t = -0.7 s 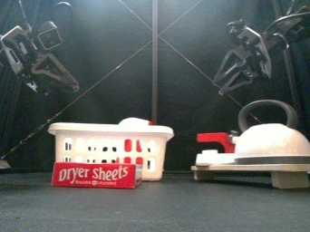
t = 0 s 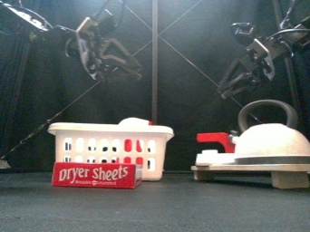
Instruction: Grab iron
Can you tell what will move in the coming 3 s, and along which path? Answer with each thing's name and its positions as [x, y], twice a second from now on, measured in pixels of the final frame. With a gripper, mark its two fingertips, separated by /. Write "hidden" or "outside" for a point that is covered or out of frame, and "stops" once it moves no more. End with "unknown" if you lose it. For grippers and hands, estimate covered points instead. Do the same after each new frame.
toy iron with red handle: [218, 150] [218, 150] [218, 150] [218, 150] [217, 150] [217, 150] [215, 142]
robot's left gripper: [138, 74]/[137, 60] [180, 102]/[187, 93] [194, 117]/[203, 114] [198, 126]/[208, 124] [201, 131]/[210, 131] [203, 130]/[209, 129] [203, 119]/[208, 118]
robot's right gripper: [220, 82]/[225, 91] [235, 79]/[238, 90] stops

